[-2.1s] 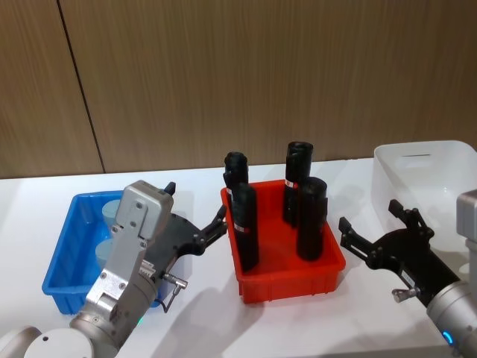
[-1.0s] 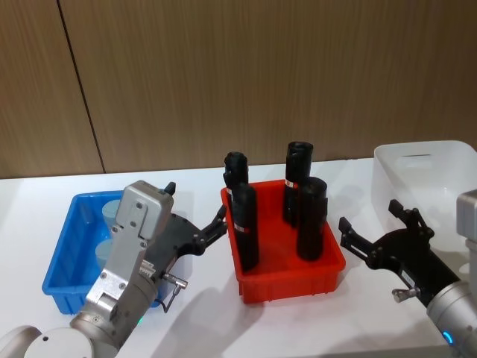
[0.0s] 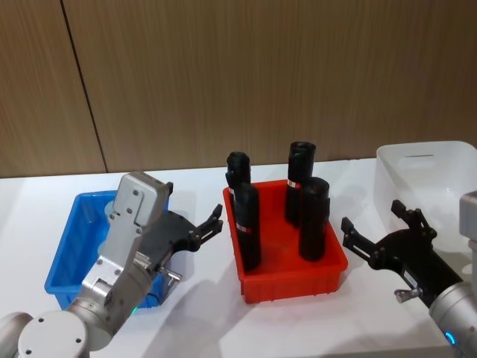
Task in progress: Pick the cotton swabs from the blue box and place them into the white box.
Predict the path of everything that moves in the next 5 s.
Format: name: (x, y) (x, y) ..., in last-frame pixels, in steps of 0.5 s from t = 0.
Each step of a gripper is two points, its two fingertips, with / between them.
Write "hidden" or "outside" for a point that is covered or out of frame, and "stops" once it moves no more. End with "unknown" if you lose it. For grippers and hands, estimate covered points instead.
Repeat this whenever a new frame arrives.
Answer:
cotton swab jar with light blue lid: (114, 260) (114, 260) (114, 260) (114, 260) (114, 260) (114, 260) (114, 260) (114, 260) (114, 260) (115, 259) (117, 246)
robot's left gripper: (166, 192)/(213, 213) (161, 200)/(205, 220) (150, 207)/(192, 227) (118, 219)/(163, 233) (86, 236)/(132, 242) (74, 245)/(120, 249) (78, 248)/(122, 252) (83, 251)/(125, 256) (91, 250)/(132, 256) (102, 251)/(129, 255) (100, 232)/(128, 238)

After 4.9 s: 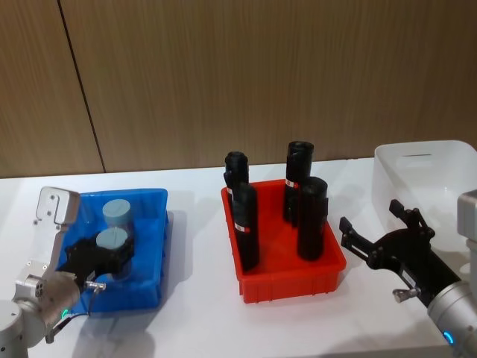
cotton swab jar with light blue lid: (116, 254) (125, 216) (157, 195) (193, 197) (221, 197) (247, 197) (253, 196) (256, 196) stops
robot's left gripper: (100, 239)/(128, 244) (110, 197)/(139, 206) (144, 176)/(172, 190) (184, 175)/(209, 190) (219, 177)/(240, 191) (241, 174)/(261, 189) (247, 173)/(267, 188) stops
robot's right gripper: (343, 220)/(391, 203) (343, 220)/(391, 203) (343, 220)/(391, 203) (343, 220)/(391, 203) (343, 220)/(391, 203) (343, 220)/(391, 203) (335, 226)/(382, 205) (311, 240)/(351, 213) (286, 243)/(321, 213) (272, 237)/(305, 208) (261, 229)/(294, 201)

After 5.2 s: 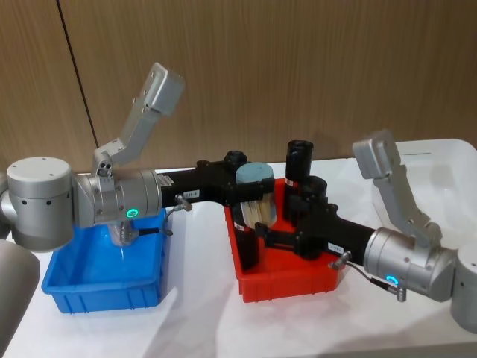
cotton swab jar with light blue lid: (256, 195) (256, 195) (256, 195) (259, 194) (265, 192) (272, 191) (307, 188) (366, 178) (430, 173) (460, 216) (472, 245)
robot's right gripper: (256, 226)/(289, 198) (247, 221)/(280, 194) (242, 217)/(273, 192) (244, 211)/(265, 194) (245, 208)/(266, 191) (253, 206)/(275, 190) (293, 201)/(316, 188) (352, 187)/(377, 178) (415, 180)/(443, 174) (458, 189)/outside (463, 192)/outside

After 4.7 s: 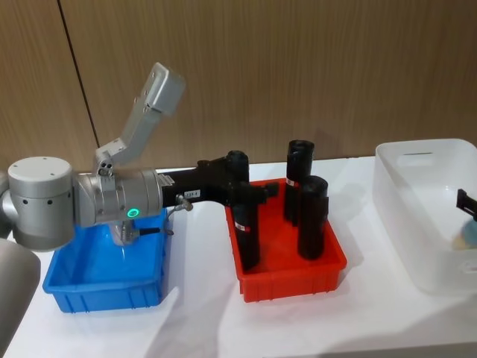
cotton swab jar with light blue lid: (468, 237) (474, 251) (474, 253) (473, 253) (473, 253) hidden hidden hidden hidden hidden (473, 253)
robot's left gripper: (244, 169)/(273, 191) (244, 169)/(273, 191) (238, 173)/(269, 197) (223, 180)/(258, 205) (208, 184)/(247, 210) (191, 187)/(235, 212) (175, 190)/(222, 212) stops
robot's right gripper: (460, 192)/outside (464, 192)/outside (448, 194)/outside (407, 203)/(452, 193) (368, 214)/(414, 199) (343, 220)/(391, 203) (343, 220)/(391, 203) (343, 220)/(391, 203) (342, 220)/(390, 203) (337, 217)/(380, 201) (326, 207)/(364, 191)

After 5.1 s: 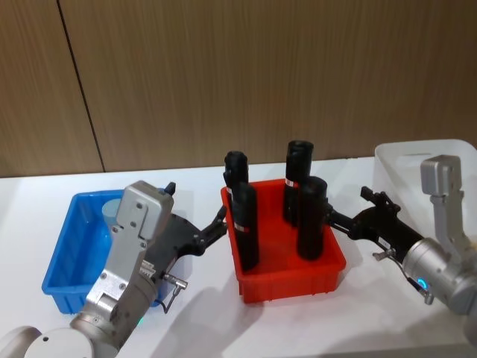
black roll of garbage bags: (312, 219) (312, 219) (312, 219) (312, 219) (311, 219) (308, 214) (324, 195) (366, 168) (408, 140) (444, 140) (437, 204)
robot's right gripper: (325, 204)/(363, 189) (317, 194)/(352, 180) (307, 191)/(340, 177) (296, 193)/(328, 177) (289, 193)/(315, 179) (290, 188)/(306, 179) (296, 160)/(314, 151) (333, 116)/(354, 106) (391, 99)/(415, 90) (428, 105)/(454, 97) (432, 113)/(473, 102)

